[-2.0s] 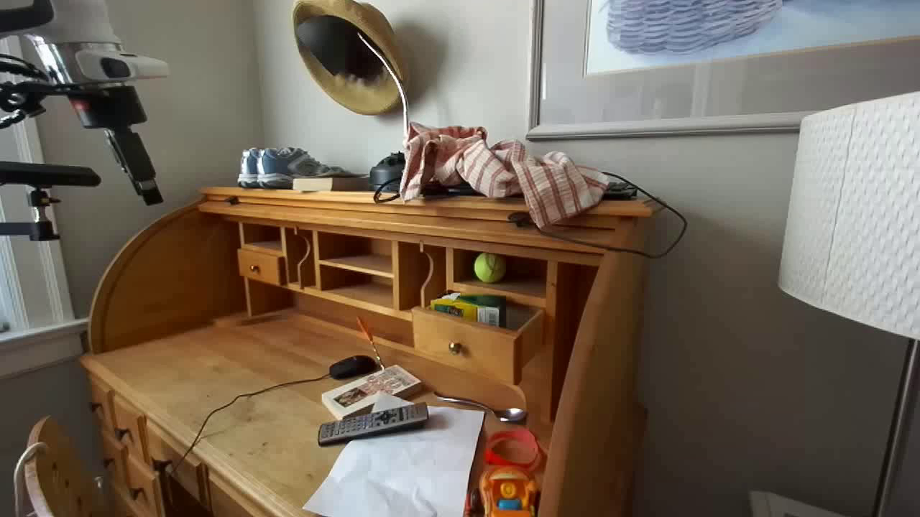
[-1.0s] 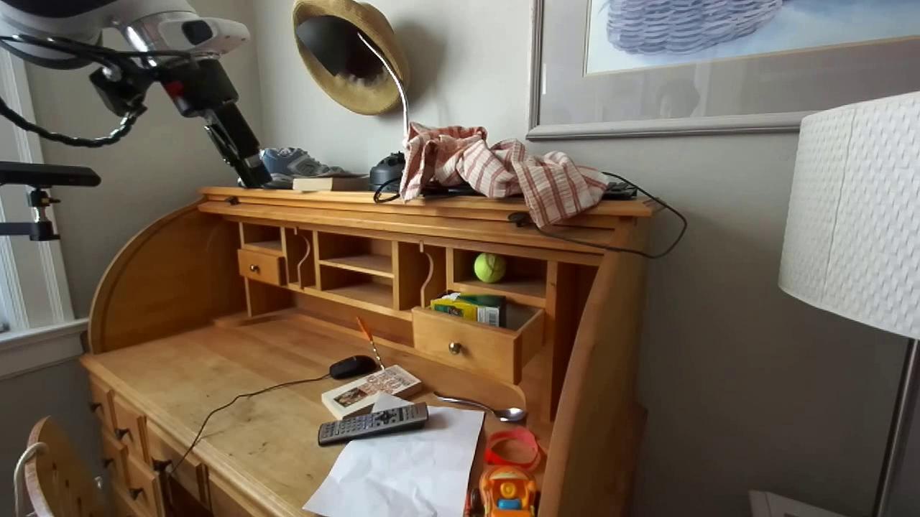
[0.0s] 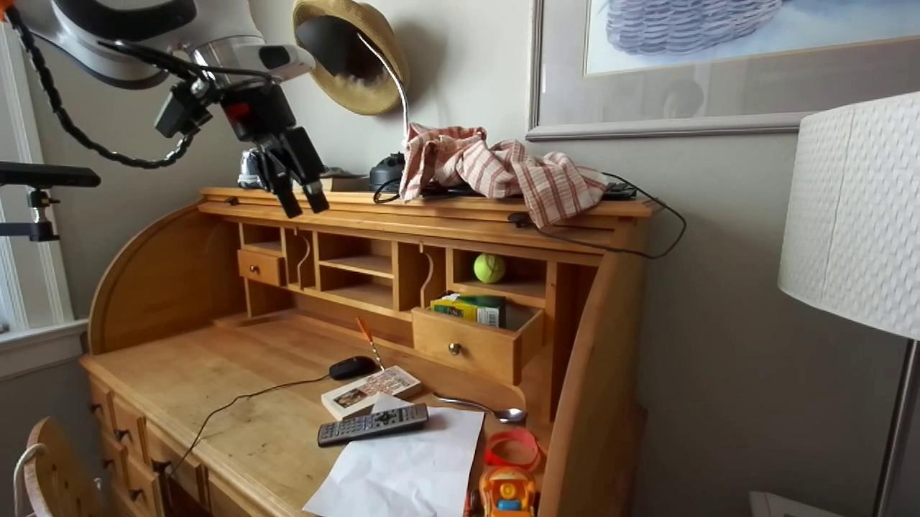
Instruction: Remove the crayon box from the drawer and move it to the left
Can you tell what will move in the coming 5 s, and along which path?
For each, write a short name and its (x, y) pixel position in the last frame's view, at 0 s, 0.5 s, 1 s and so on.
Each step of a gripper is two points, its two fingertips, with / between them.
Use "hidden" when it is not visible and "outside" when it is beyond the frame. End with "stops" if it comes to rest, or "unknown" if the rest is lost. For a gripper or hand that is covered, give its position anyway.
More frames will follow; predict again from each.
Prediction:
yellow and green crayon box: (469, 314) (469, 314) (469, 314) (469, 314) (469, 314) (469, 314) (468, 314) (469, 314) (468, 307) (460, 292) (432, 275)
gripper: (323, 210)/(298, 216) (374, 263)/(330, 271) (376, 261)/(332, 269) (411, 271)/(366, 279) (438, 282)/(396, 289) (450, 289)/(410, 295) (451, 298)/(418, 301) (445, 297)/(436, 298) (439, 297)/(439, 297) (445, 246)/(445, 246) (423, 223)/(422, 223)

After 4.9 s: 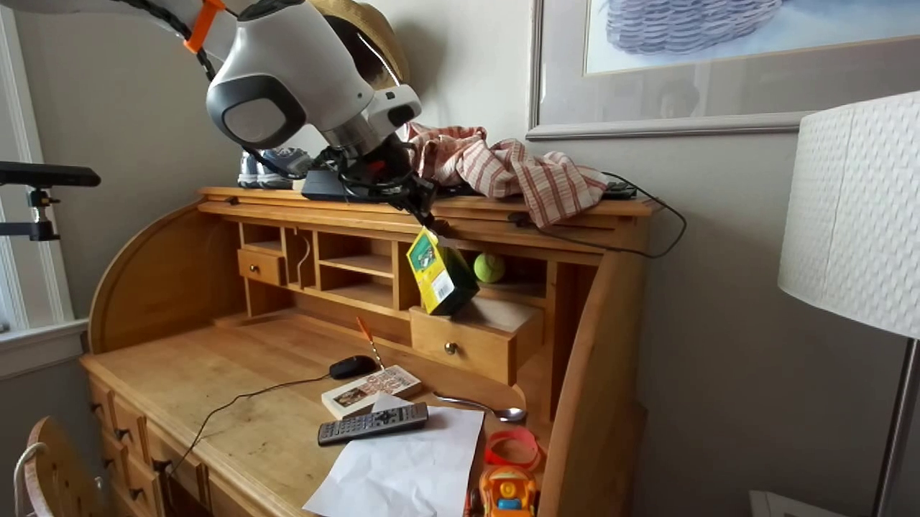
yellow and green crayon box: (441, 273) (370, 286) (298, 299) (234, 332) (223, 348) (215, 352) (207, 352) (201, 345) (186, 335) (191, 343) (212, 364)
gripper: (428, 224)/(428, 224) (367, 224)/(367, 224) (295, 252)/(294, 252) (229, 285)/(228, 284) (217, 305)/(216, 305) (205, 315)/(204, 315) (202, 317)/(201, 317) (201, 313)/(201, 312) (184, 299)/(184, 299) (192, 308)/(191, 308) (206, 335)/(206, 335)

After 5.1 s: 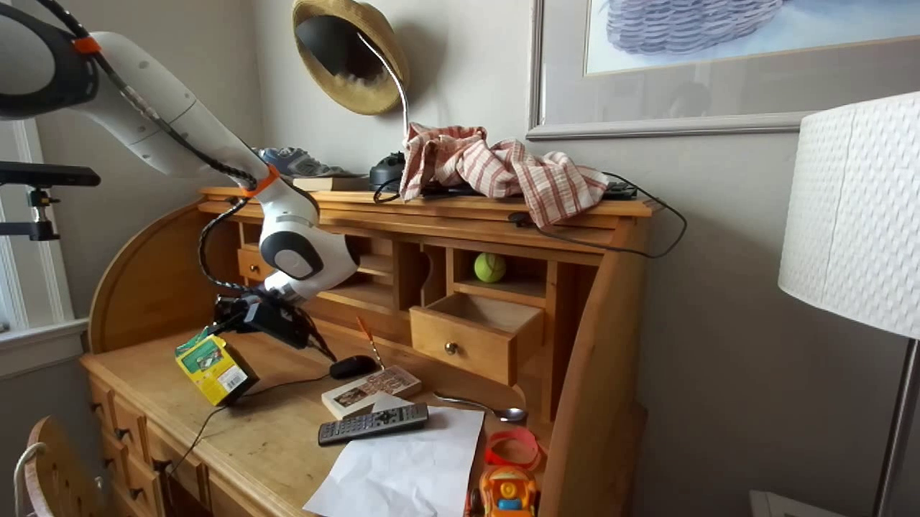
yellow and green crayon box: (217, 369) (235, 387) (249, 396) stops
gripper: (209, 336)/(209, 335) (226, 346)/(225, 346) (231, 355)/(212, 351) (264, 339)/(218, 332) (282, 324)/(237, 316) (283, 322)/(242, 313) (334, 313)/(297, 299) (396, 318)/(352, 305) (444, 345)/(403, 330) (455, 353)/(417, 337) (457, 359)/(417, 343)

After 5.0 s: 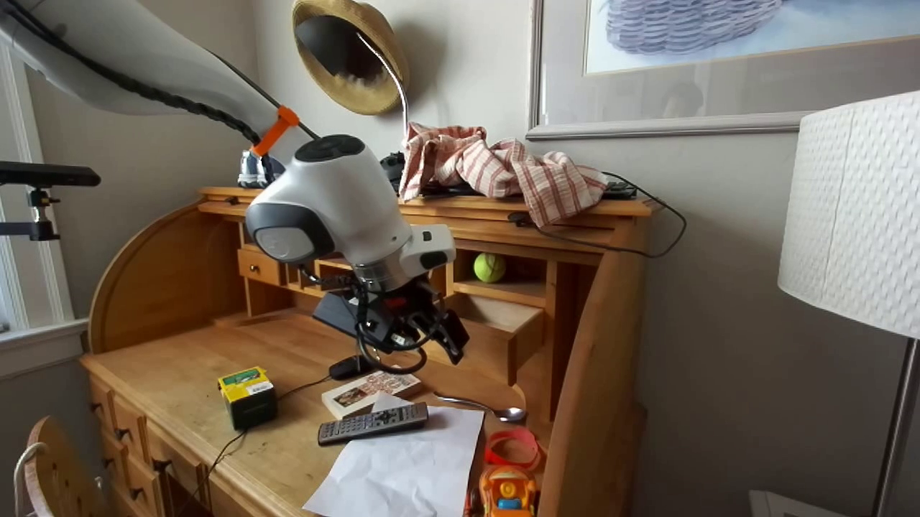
small wooden drawer with metal knob: (476, 336) (476, 336) (476, 336) (476, 336) (476, 336) (477, 335) (485, 328) (493, 322) (499, 317) stops
gripper: (457, 359)/(417, 343) (461, 361)/(421, 346) (465, 352)/(424, 338) (450, 353)/(407, 343) (450, 348)/(408, 338) (454, 364)/(413, 350) (473, 358)/(432, 348) (496, 337)/(455, 333) (503, 321)/(463, 319) (499, 339)/(460, 332) (436, 394)/(391, 381)

